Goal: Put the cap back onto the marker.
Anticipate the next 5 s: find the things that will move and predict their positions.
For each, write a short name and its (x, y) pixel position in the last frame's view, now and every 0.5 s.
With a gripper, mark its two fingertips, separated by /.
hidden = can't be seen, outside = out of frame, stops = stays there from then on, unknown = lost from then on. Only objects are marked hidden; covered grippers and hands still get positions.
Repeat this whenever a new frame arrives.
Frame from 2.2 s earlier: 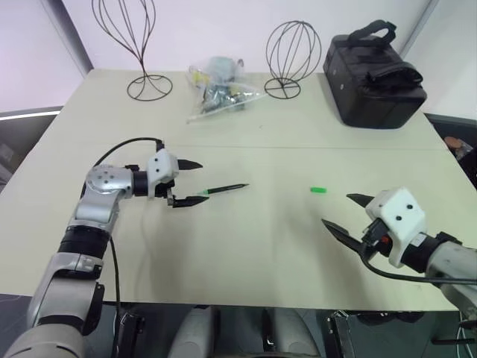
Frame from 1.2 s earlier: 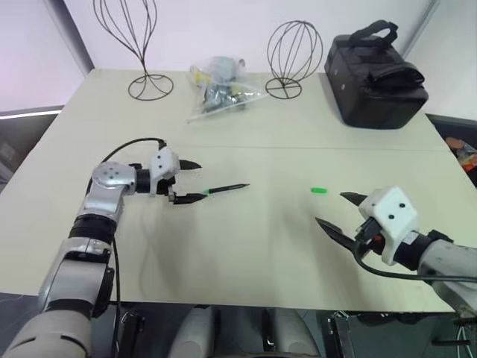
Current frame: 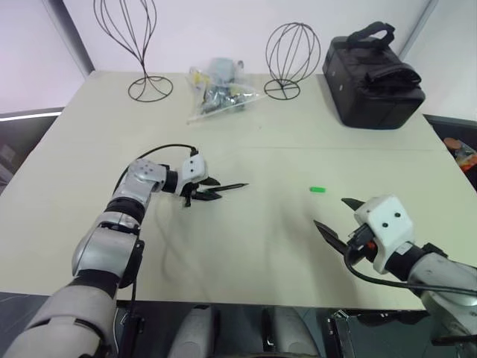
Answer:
black marker with green end: (223, 189) (224, 186) (229, 179) (232, 179) (226, 186) (221, 189) (220, 189) (221, 184) (231, 175) (247, 171) (251, 168)
green marker cap: (318, 190) (318, 190) (316, 189) (314, 189) (314, 189) (314, 189) (315, 188) (316, 189) (314, 183) (310, 173) (304, 176)
left gripper: (221, 184)/(222, 197) (223, 185)/(223, 188) (227, 178)/(227, 182) (229, 176)/(229, 181) (223, 184)/(223, 188) (218, 187)/(218, 192) (217, 187)/(217, 192) (218, 182)/(218, 187) (230, 173)/(229, 178) (245, 167)/(244, 173) (249, 164)/(248, 170)
right gripper: (341, 199)/(313, 220) (346, 199)/(319, 221) (343, 192)/(322, 214) (332, 182)/(320, 206) (320, 179)/(313, 204) (315, 178)/(308, 202) (315, 180)/(309, 197) (315, 186)/(313, 192) (313, 180)/(312, 186) (308, 169)/(307, 176) (301, 172)/(301, 180)

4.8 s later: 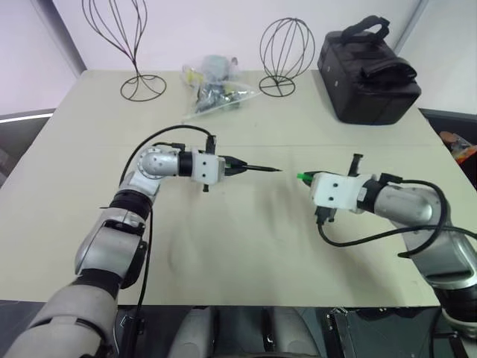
black marker with green end: (250, 168) (252, 168) (253, 169) (254, 169) (254, 170) (255, 171) (259, 173) (261, 173) (264, 174) (252, 178) (242, 182)
green marker cap: (306, 177) (301, 175) (296, 173) (292, 173) (289, 173) (287, 174) (287, 176) (290, 177) (293, 177) (279, 179) (266, 178)
left gripper: (248, 164)/(247, 170) (250, 165)/(249, 171) (251, 165)/(250, 171) (252, 166)/(251, 172) (251, 166)/(250, 172) (252, 167)/(251, 173) (256, 169)/(255, 175) (259, 169)/(258, 175) (262, 170)/(260, 176) (249, 175)/(248, 180) (238, 181)/(237, 186)
right gripper: (303, 173)/(303, 181) (298, 171)/(298, 179) (294, 170)/(293, 177) (290, 169)/(290, 176) (288, 170)/(288, 177) (286, 171)/(286, 178) (284, 171)/(284, 180) (283, 170)/(283, 183) (282, 169)/(281, 186) (297, 173)/(290, 195) (305, 178)/(293, 198)

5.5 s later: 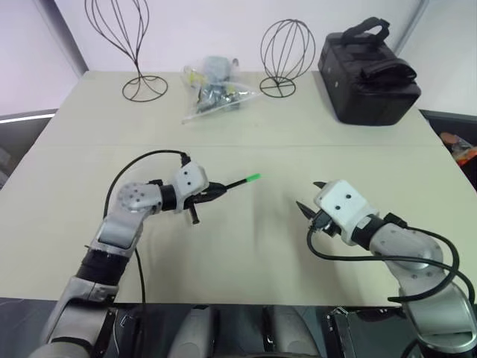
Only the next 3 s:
black marker with green end: (231, 186) (199, 191) (189, 197) (178, 199) (174, 196) stops
green marker cap: (253, 177) (215, 175) (203, 180) (192, 181) (188, 179) stops
left gripper: (227, 186)/(227, 191) (196, 193)/(199, 197) (186, 200)/(189, 203) (166, 195)/(187, 207) (166, 196)/(188, 212) (180, 165)/(201, 187) (191, 152)/(209, 177)
right gripper: (313, 183)/(296, 201) (312, 185)/(295, 203) (294, 202)/(280, 224) (290, 199)/(278, 222) (287, 198)/(275, 222) stops

